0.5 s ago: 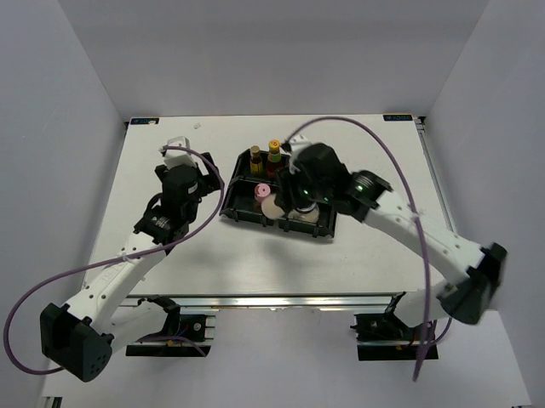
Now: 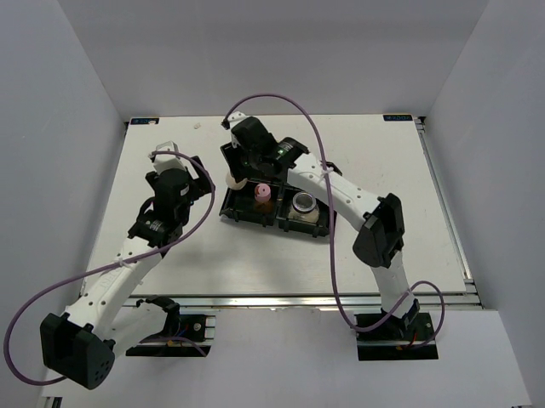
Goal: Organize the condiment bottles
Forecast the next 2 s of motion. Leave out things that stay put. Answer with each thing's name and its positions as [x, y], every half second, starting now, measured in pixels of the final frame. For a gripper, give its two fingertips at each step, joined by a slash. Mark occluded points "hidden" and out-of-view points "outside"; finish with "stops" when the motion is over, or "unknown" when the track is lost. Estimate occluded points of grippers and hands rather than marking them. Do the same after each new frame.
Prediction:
yellow-capped spice bottle: [236, 177] [242, 188] [242, 194] stops
robot's right gripper: [233, 173]/[247, 166] [236, 187]/[248, 179] [236, 192]/[248, 184] [225, 178]/[247, 163] [351, 166]/[381, 168]

